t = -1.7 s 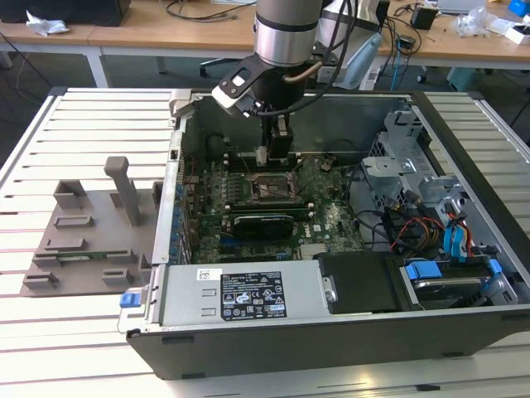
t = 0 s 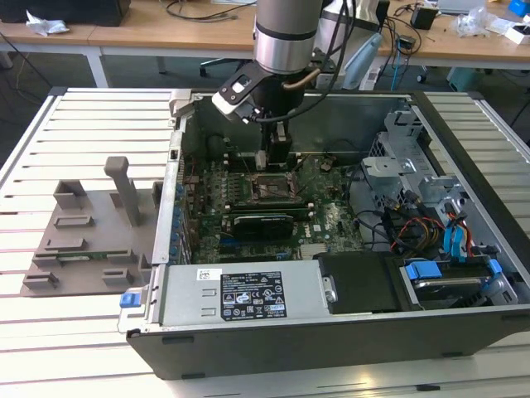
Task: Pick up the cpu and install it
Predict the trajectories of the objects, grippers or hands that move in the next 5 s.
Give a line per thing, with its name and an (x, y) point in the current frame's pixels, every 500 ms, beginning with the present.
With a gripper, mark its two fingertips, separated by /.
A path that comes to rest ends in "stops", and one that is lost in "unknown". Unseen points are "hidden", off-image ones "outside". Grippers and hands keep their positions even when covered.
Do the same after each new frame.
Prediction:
square silver CPU: (271, 160) (271, 161) (270, 163) (270, 164) (271, 167) (272, 170) (272, 174) (272, 178) (272, 181) stops
gripper: (271, 172)/(267, 154) (271, 172)/(267, 155) (271, 174)/(267, 157) (270, 176)/(267, 158) (271, 177)/(269, 159) (273, 181)/(270, 164) (273, 186)/(270, 168) (274, 187)/(271, 170) (274, 191)/(271, 174) (273, 194)/(270, 177) (273, 195)/(270, 179)

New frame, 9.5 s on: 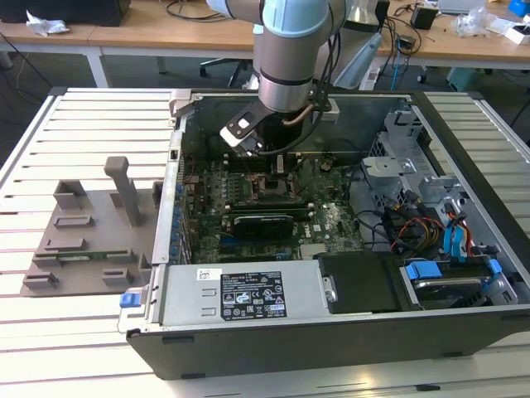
gripper: (271, 186)/(271, 186) (273, 187)/(273, 187) (275, 182)/(275, 181) (276, 173)/(276, 173) (277, 165)/(277, 165) (278, 159)/(278, 159) (279, 153)/(279, 153) (280, 144)/(280, 144) stops

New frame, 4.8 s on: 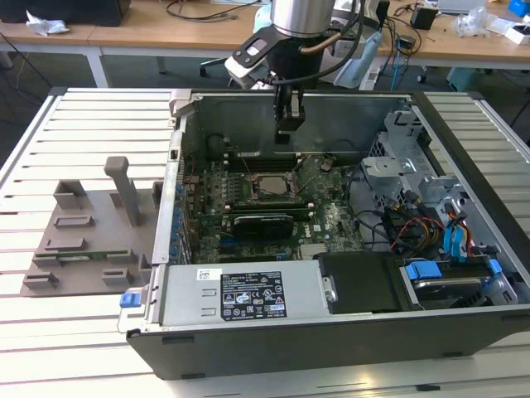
gripper: (280, 144)/(280, 144) (287, 144)/(287, 144) (300, 144)/(300, 144) (310, 144)/(310, 144) (319, 144)/(319, 144) (323, 146)/(323, 146) (324, 149)/(324, 149) (325, 152)/(325, 152) (324, 157)/(324, 157) (323, 163)/(323, 162) (320, 167)/(320, 167)

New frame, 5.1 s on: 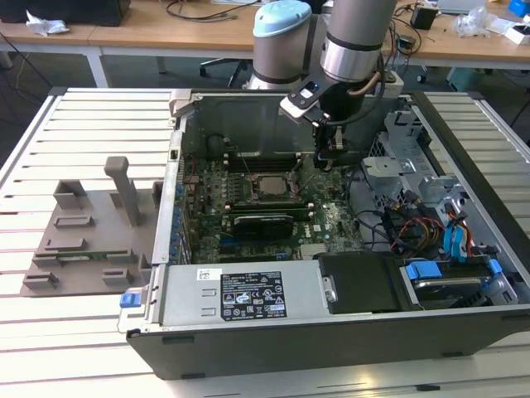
hinged metal CPU socket cover: (303, 175) (301, 174) (299, 174) (296, 173) (295, 173) (293, 173) (285, 178) (273, 185) stops
gripper: (319, 167)/(319, 167) (315, 167)/(315, 167) (312, 167)/(312, 167) (309, 168)/(309, 167) (306, 168)/(306, 168) (303, 168)/(302, 168) (300, 168)/(300, 168) (297, 168)/(297, 168) (292, 168)/(292, 168) (290, 169)/(289, 169) (287, 170)/(287, 169)

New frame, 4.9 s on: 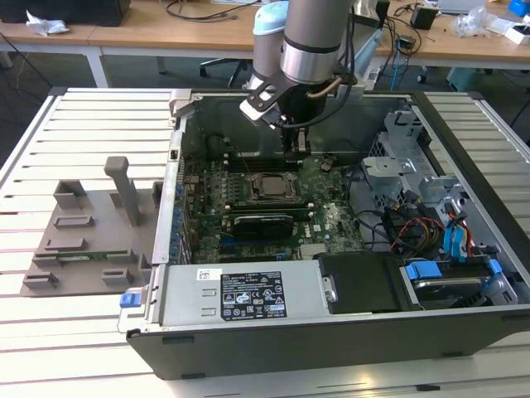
gripper: (288, 170)/(288, 169) (285, 170)/(285, 170) (282, 172)/(282, 172) (275, 177)/(275, 177) (267, 182)/(267, 182) (263, 185)/(263, 184) (261, 185)/(261, 185) (260, 186)/(260, 186) (264, 186)/(264, 186) (269, 184)/(269, 184) (271, 177)/(271, 177)

